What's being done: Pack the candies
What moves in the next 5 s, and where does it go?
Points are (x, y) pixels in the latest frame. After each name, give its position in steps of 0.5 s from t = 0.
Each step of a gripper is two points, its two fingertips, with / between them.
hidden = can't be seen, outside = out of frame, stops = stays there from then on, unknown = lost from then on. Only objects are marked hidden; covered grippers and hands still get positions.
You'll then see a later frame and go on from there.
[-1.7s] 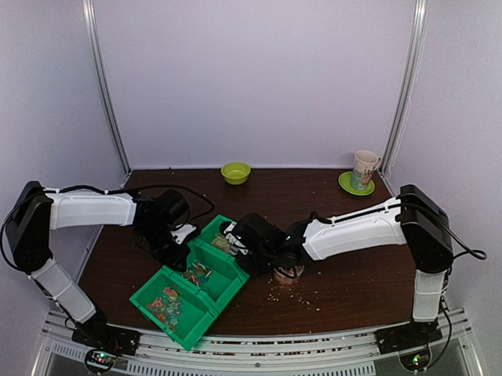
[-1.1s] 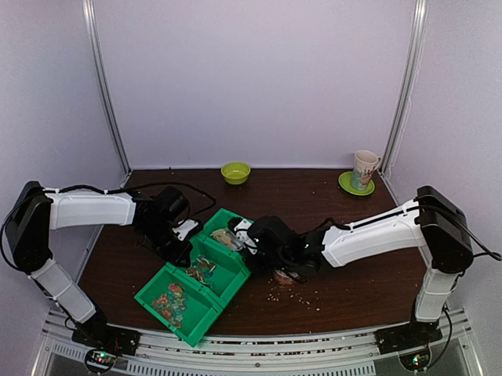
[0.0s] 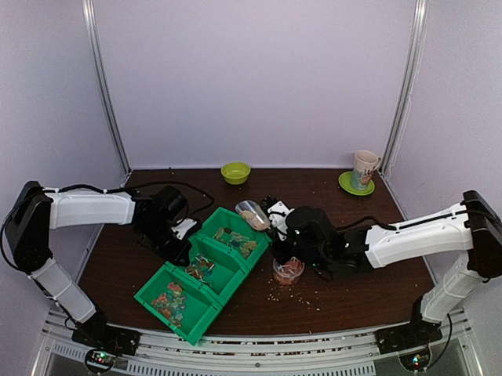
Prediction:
green three-compartment candy bin: (201, 273) (201, 271) (201, 269) (201, 269) (201, 269) (201, 269) (201, 269) (206, 272) (211, 275) (209, 276) (200, 275)
metal scoop: (256, 218) (282, 232) (301, 251) (303, 268) (298, 269) (300, 263) (299, 256) (278, 242) (265, 231) (260, 231) (234, 240)
robot's left gripper: (185, 263)/(187, 264) (184, 261)/(186, 262) (183, 260)/(185, 261) (183, 260)/(185, 261) (182, 260)/(185, 261) (182, 259)/(185, 260) (182, 259)/(184, 260) (184, 260)/(186, 261) (202, 276)/(203, 276) (190, 267)/(192, 268) (186, 267)/(188, 268)
robot's right gripper: (269, 231)/(271, 230) (296, 242)/(298, 240) (319, 261)/(321, 259) (321, 276)/(322, 273) (317, 273)/(319, 271) (319, 264)/(321, 262) (318, 258)/(319, 255) (289, 242)/(290, 239) (290, 226)/(292, 223) (282, 236)/(283, 233) (273, 244)/(274, 241)

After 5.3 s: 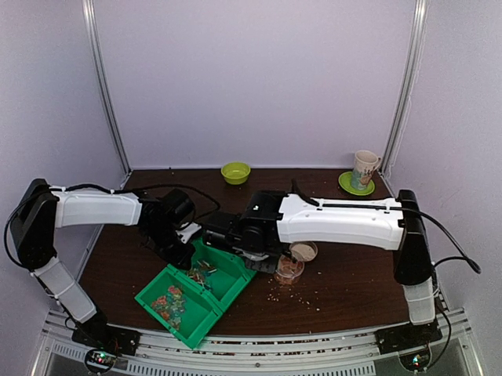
metal scoop: (220, 245) (215, 242) (220, 240) (223, 244) (228, 244) (234, 235) (241, 226) (251, 215) (266, 222) (279, 232) (296, 239)
robot's right gripper: (269, 249)/(269, 247) (260, 251)/(261, 249) (242, 249)/(243, 247) (236, 253)/(238, 251) (241, 253)/(242, 251) (247, 246)/(249, 244) (254, 237)/(256, 235) (265, 228)/(267, 226) (280, 238)/(282, 236) (296, 244)/(298, 242) (313, 252)/(315, 250)

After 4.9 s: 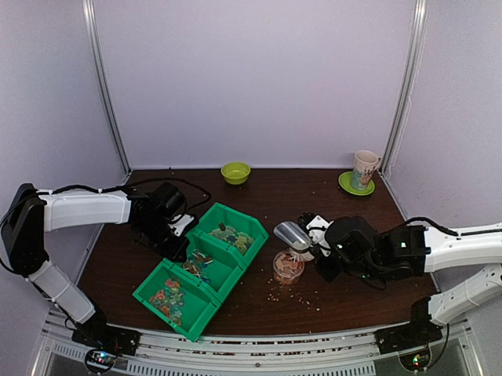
green three-compartment candy bin: (200, 269) (200, 269) (200, 269) (200, 269) (200, 269) (200, 269) (195, 264) (183, 252) (167, 235) (163, 212) (153, 206)
metal scoop: (296, 238) (301, 246) (306, 254) (304, 265) (307, 269) (308, 263) (309, 246) (310, 225) (315, 214) (324, 215) (325, 215)
robot's left gripper: (182, 259)/(185, 260) (182, 258)/(184, 260) (182, 258)/(184, 259) (181, 258)/(184, 259) (181, 258)/(184, 259) (181, 258)/(184, 259) (178, 255)/(180, 256) (163, 247)/(165, 248) (146, 234)/(149, 234) (145, 207)/(148, 207) (129, 199)/(131, 199)
robot's right gripper: (310, 250)/(312, 248) (322, 258)/(323, 256) (322, 263)/(324, 261) (321, 270)/(323, 268) (324, 271)/(326, 268) (327, 267)/(328, 264) (325, 256)/(327, 254) (327, 234)/(329, 233) (327, 231)/(329, 229) (334, 230)/(336, 229) (337, 232)/(339, 230)

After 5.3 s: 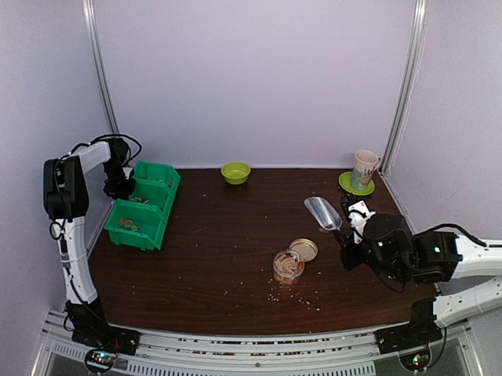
metal scoop: (325, 215) (323, 219) (322, 219) (322, 219) (323, 216) (330, 194) (323, 172) (322, 173) (324, 186) (325, 190) (325, 190)
robot's left gripper: (125, 204)/(127, 204) (125, 203)/(127, 204) (124, 206)/(128, 206) (118, 207)/(126, 208) (107, 202)/(126, 203) (112, 176)/(139, 177) (153, 191)/(181, 199) (162, 206)/(190, 214) (166, 205)/(194, 212) stops
robot's right gripper: (336, 233)/(338, 232) (335, 236)/(337, 235) (333, 237)/(336, 236) (333, 237)/(336, 236) (333, 232)/(335, 231) (338, 209)/(341, 208) (330, 180)/(332, 180) (327, 180)/(329, 180) (327, 191)/(329, 191) stops

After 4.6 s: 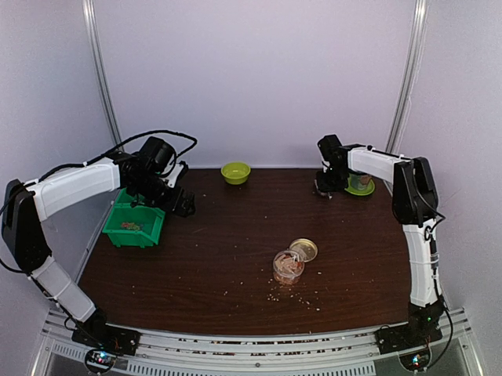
clear candy jar: (288, 268) (288, 268) (288, 268) (288, 268) (288, 268) (288, 268) (286, 266) (272, 252) (258, 235) (258, 231) (258, 230)
robot's right gripper: (327, 189)/(330, 189) (327, 192)/(332, 191) (330, 187)/(341, 185) (319, 219)/(332, 216) (309, 243)/(325, 236) (315, 270)/(341, 254) (304, 282)/(329, 262) (281, 262)/(307, 242) (267, 239)/(292, 222) (289, 245)/(311, 227) (289, 265)/(304, 246)

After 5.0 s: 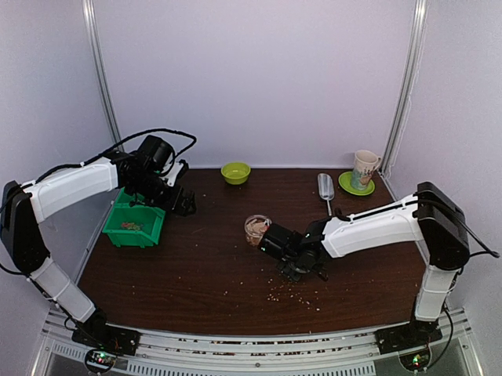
robot's right gripper: (289, 266)/(304, 247) (292, 264)/(302, 248) (295, 260)/(301, 251) (297, 259)/(300, 255) (298, 258)/(299, 257) (294, 248)/(294, 248) (290, 253)/(296, 246) (293, 265)/(299, 255) (297, 258)/(299, 254) (297, 258)/(297, 258) (291, 255)/(291, 255)

